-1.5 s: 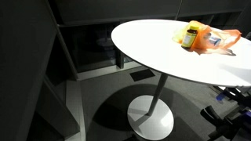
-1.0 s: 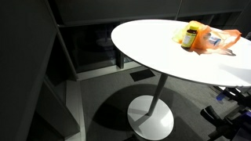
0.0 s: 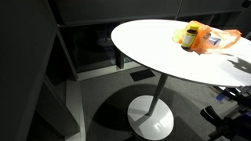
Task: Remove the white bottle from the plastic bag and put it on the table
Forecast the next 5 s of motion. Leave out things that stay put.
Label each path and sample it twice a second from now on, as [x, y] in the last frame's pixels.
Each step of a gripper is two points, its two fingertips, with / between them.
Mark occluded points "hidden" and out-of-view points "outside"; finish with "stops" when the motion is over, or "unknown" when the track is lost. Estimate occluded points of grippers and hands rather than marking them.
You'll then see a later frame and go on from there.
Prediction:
gripper: [244, 6]/[244, 8] [230, 12]/[227, 14] [227, 17]/[225, 20] [224, 23]/[224, 27] [220, 28]/[219, 32] [213, 31]/[213, 35] [207, 29]/[207, 34] [203, 28]/[202, 33] [203, 27]/[202, 31] [207, 24]/[205, 29] [211, 24]/[207, 29]

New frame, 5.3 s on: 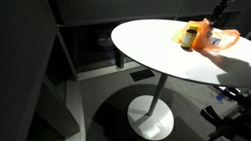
white bottle: [206, 35] [208, 32] [209, 29] [211, 26] [212, 16] [207, 18] [203, 30] [201, 35] [199, 39] [199, 42] [199, 42]
gripper: [213, 24]/[208, 29] [211, 27]/[208, 31] [211, 27]/[208, 30] [217, 16]/[216, 19] [220, 4]/[220, 8] [214, 7]/[215, 10] [207, 20]/[210, 22] [203, 26]/[206, 29] [203, 30]/[205, 33] [203, 26]/[208, 32] [213, 20]/[216, 25]

